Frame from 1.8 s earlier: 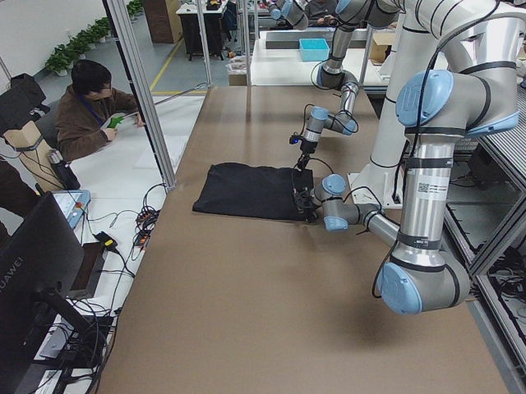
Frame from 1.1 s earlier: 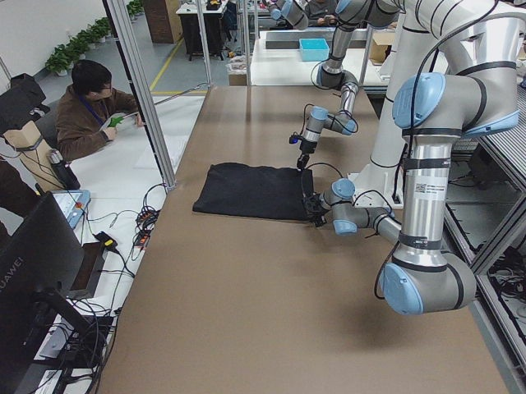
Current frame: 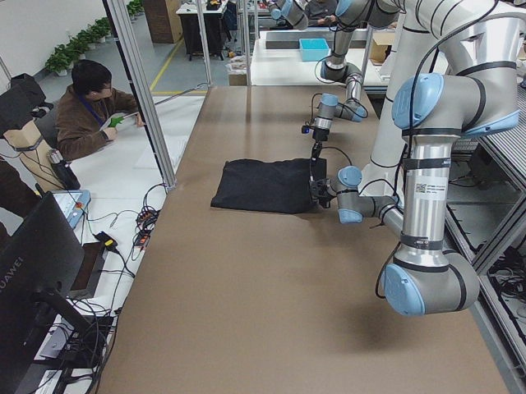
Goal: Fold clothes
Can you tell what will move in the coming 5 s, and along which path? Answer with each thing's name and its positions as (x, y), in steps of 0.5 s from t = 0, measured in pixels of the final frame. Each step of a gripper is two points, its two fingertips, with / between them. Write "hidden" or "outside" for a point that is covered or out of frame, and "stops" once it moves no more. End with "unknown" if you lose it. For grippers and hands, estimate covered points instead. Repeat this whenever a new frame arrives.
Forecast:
left gripper: (324, 208)/(325, 205) (331, 201)/(332, 198) (321, 195)/(322, 192) (300, 190)/(301, 187) (286, 187)/(287, 184) (276, 185)/(277, 182) (266, 183)/(267, 180) (262, 184)/(263, 182) (260, 187)/(261, 184) (259, 189)/(260, 186) (255, 190)/(255, 188)
right gripper: (313, 161)/(316, 162) (323, 158)/(325, 158) (320, 154)/(323, 155) (308, 150)/(310, 151) (296, 148)/(298, 149) (284, 148)/(287, 148) (273, 147)/(275, 148) (269, 148)/(271, 149) (266, 150)/(269, 151) stops

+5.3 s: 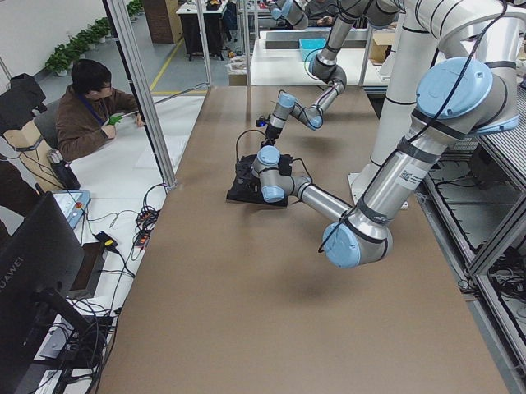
left gripper: (252, 191)/(253, 189) (250, 192)/(251, 189) (248, 188)/(249, 185) (246, 186)/(247, 182) (239, 188)/(240, 184) (223, 206)/(225, 202) (222, 209)/(224, 205) (221, 209)/(223, 206) (221, 208)/(223, 205) (211, 227)/(214, 224) (188, 276)/(192, 273)
right gripper: (262, 153)/(265, 154) (261, 153)/(263, 153) (261, 150)/(264, 151) (261, 148)/(265, 149) (262, 149)/(266, 149) (258, 160)/(263, 161) (253, 165)/(258, 166) (245, 162)/(250, 163) (236, 153)/(241, 154) (233, 137)/(238, 138) (240, 111)/(244, 110)

